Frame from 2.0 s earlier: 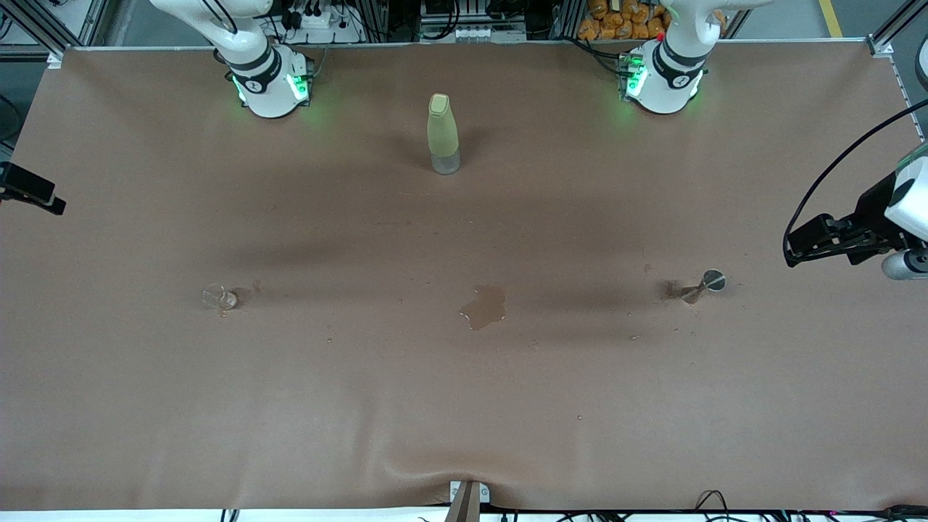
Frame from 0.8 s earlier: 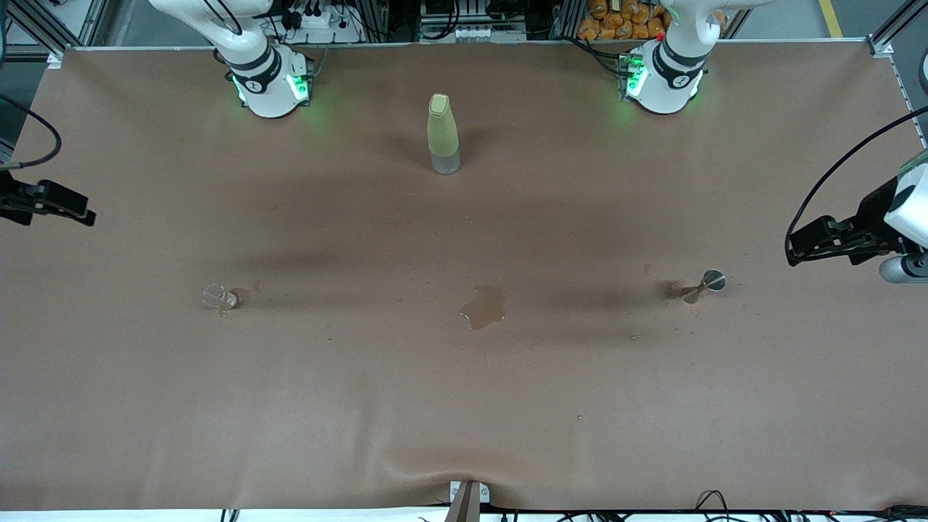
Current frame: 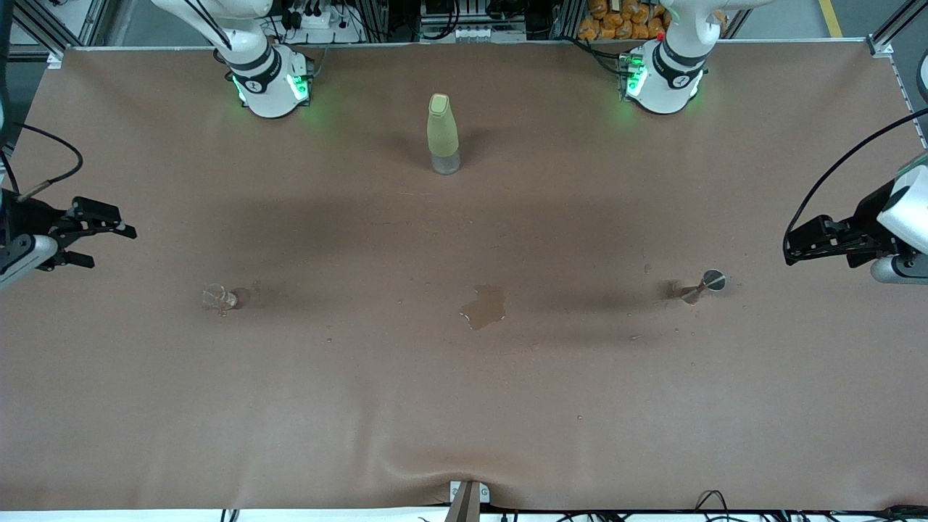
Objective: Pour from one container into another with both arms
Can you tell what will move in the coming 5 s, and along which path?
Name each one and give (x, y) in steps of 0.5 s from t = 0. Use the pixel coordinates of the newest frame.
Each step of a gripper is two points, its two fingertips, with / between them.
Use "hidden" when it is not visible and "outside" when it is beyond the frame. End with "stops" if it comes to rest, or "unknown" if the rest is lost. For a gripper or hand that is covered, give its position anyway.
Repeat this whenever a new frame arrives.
small clear glass: (219, 299) (219, 299) (219, 299) (219, 299) (219, 299) (219, 299) (219, 299) (219, 299) (223, 303) (236, 314) (253, 324)
robot's left gripper: (789, 260)/(846, 262) (792, 256)/(850, 274) (799, 264)/(837, 300) (778, 264)/(791, 312) (751, 261)/(752, 304) (734, 261)/(731, 301) (720, 261)/(716, 299) (709, 263)/(706, 300) (698, 266)/(695, 301) (694, 273)/(692, 295) (692, 283)/(691, 291)
robot's right gripper: (94, 261)/(133, 234) (118, 273)/(139, 236) (157, 291)/(165, 251) (175, 303)/(183, 263) (195, 313)/(202, 275) (209, 317)/(216, 279) (214, 316)/(221, 280) (220, 310)/(225, 286) (219, 310)/(223, 290) (230, 316)/(233, 295) (257, 339)/(259, 315)

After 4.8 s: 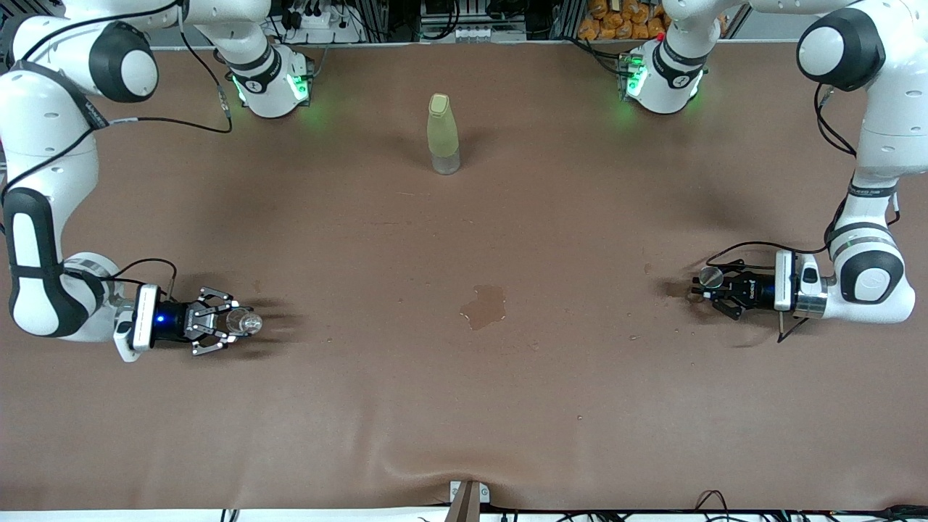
small clear glass: (245, 322) (271, 328) (318, 311) (348, 302) (367, 291) (385, 277) (409, 259) (432, 240) (429, 249) (432, 262) (434, 262)
metal jigger: (702, 284) (697, 290) (659, 304) (598, 317) (522, 303) (448, 286) (437, 284) stops
robot's left gripper: (693, 281)/(692, 290) (686, 289)/(686, 298) (646, 303)/(646, 313) (585, 317)/(585, 327) (495, 301)/(494, 310) (440, 280)/(439, 289) (430, 281)/(430, 290) stops
robot's right gripper: (250, 333)/(252, 311) (278, 343)/(281, 319) (323, 320)/(328, 295) (357, 317)/(362, 292) (386, 305)/(391, 280) (395, 289)/(398, 264) (417, 271)/(421, 247) (442, 250)/(446, 226) (437, 259)/(443, 236) (440, 272)/(446, 250) (443, 270)/(449, 250)

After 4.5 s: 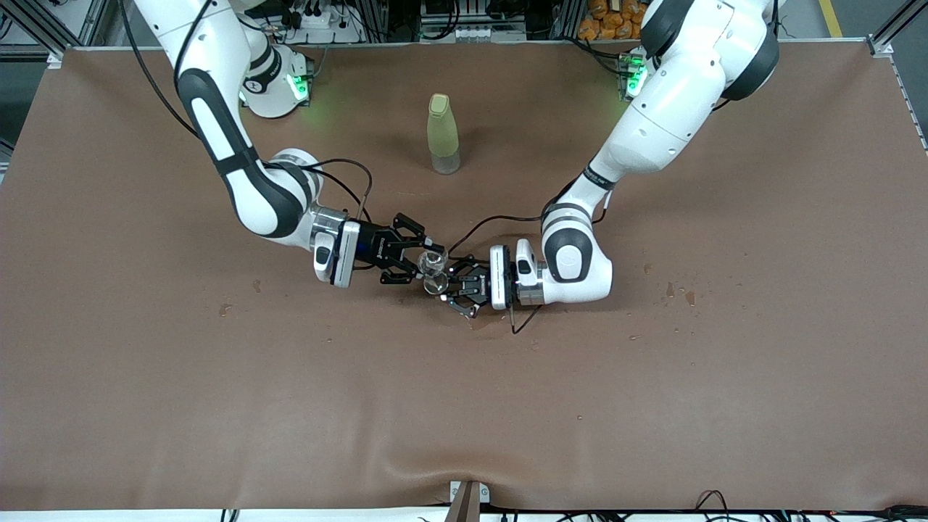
small clear glass: (432, 262) (434, 262) (436, 262) (438, 261) (439, 260) (440, 259) (441, 258) (441, 259) (441, 259) (369, 272) (290, 286)
metal jigger: (436, 287) (436, 287) (436, 287) (436, 287) (436, 287) (436, 287) (436, 287) (436, 287) (436, 287) (476, 295) (521, 303)
robot's left gripper: (429, 283)/(429, 292) (428, 282)/(428, 291) (428, 282)/(428, 291) (428, 282)/(428, 291) (429, 283)/(429, 292) (429, 283)/(429, 292) (429, 283)/(429, 292) (429, 282)/(429, 291) (429, 282)/(429, 291) (430, 283)/(430, 292) (472, 306)/(473, 316)
robot's right gripper: (440, 272)/(446, 250) (443, 270)/(449, 250) (445, 267)/(450, 250) (446, 266)/(451, 253) (447, 266)/(451, 256) (448, 265)/(451, 258) (449, 263)/(451, 260) (448, 264)/(449, 264) (448, 262)/(448, 266) (441, 274)/(442, 270) (351, 301)/(354, 282)

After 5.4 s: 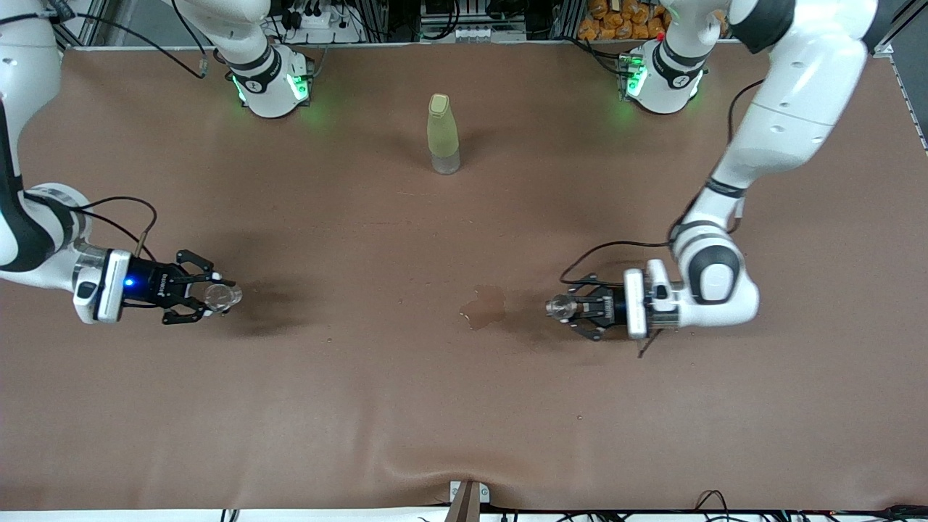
small clear glass: (222, 297) (203, 295) (194, 293) (212, 295) (216, 299) stops
metal jigger: (558, 310) (637, 299) (694, 290) (690, 286) (690, 285) (692, 279) stops
robot's left gripper: (545, 304)/(545, 314) (644, 293)/(644, 303) (680, 284)/(680, 293) (679, 280)/(679, 289) (679, 280)/(680, 289) (682, 273)/(683, 298) (709, 263)/(711, 302) (777, 256)/(780, 298) (800, 253)/(813, 299) (772, 259)/(809, 287) (769, 270)/(825, 274)
robot's right gripper: (231, 309)/(237, 286) (213, 309)/(220, 288) (199, 303)/(205, 283) (213, 304)/(218, 284) (205, 312)/(214, 280) (160, 316)/(167, 275) (122, 311)/(123, 263) (123, 278)/(139, 234) (84, 238)/(128, 211) (31, 217)/(87, 207) (17, 204)/(76, 203)

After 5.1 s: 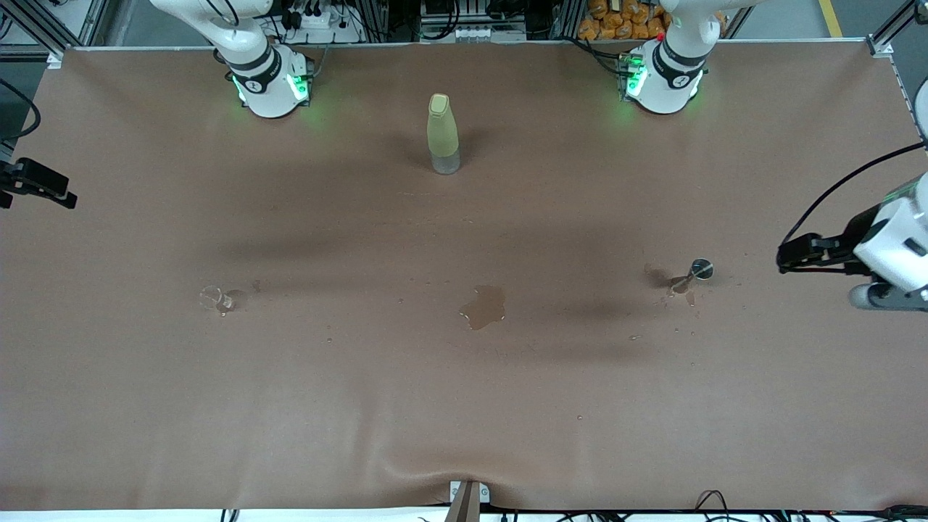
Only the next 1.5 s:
robot's left gripper: (782, 268)/(841, 269) (800, 264)/(860, 262) (799, 274)/(856, 266) (785, 258)/(843, 250)

